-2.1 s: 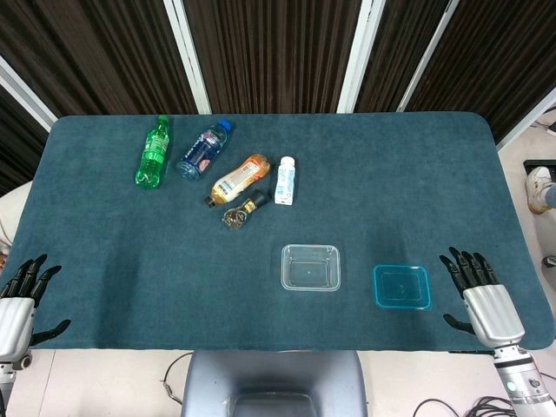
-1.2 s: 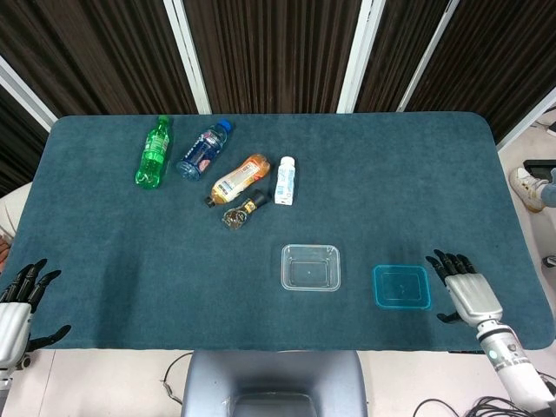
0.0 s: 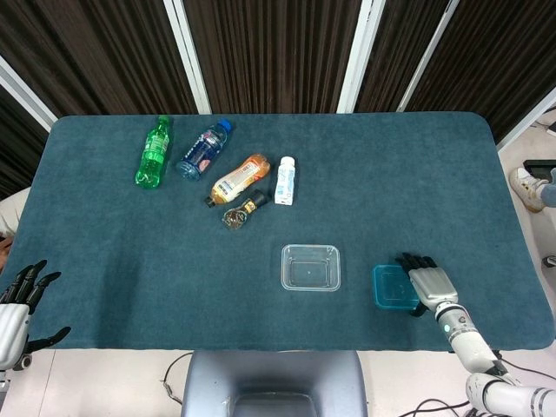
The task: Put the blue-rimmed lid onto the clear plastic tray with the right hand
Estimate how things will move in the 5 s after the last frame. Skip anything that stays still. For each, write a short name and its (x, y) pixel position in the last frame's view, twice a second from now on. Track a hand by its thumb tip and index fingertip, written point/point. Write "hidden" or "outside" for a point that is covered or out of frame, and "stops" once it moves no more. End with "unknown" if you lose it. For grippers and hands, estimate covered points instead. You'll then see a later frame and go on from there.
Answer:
blue-rimmed lid: (401, 287) (400, 284) (408, 274) (378, 271) (340, 269) (321, 269) (311, 266) stops
right robot hand: (411, 313)/(396, 259) (411, 310)/(392, 259) (412, 302)/(399, 249) (382, 298)/(367, 243) (346, 296)/(329, 241) (328, 295)/(311, 242) (319, 292)/(304, 239) (317, 293)/(302, 241) (317, 289)/(306, 239) (317, 291)/(302, 243) (310, 283)/(298, 255)

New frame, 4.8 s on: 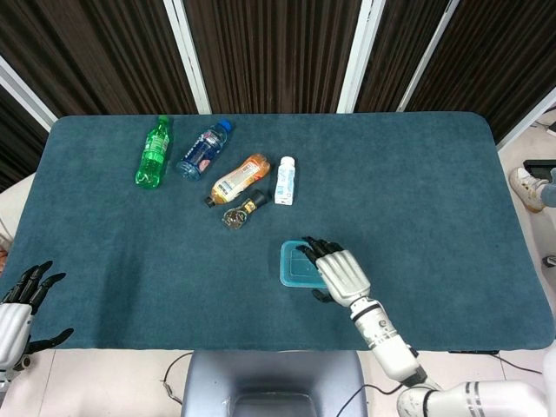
right robot hand: (313, 291)/(296, 248) (307, 274)/(301, 263) (302, 276)/(295, 266) (302, 272)/(297, 267) (304, 277)/(295, 266) (319, 298)/(309, 286) (330, 298)/(320, 286) (332, 298)/(319, 281) stops

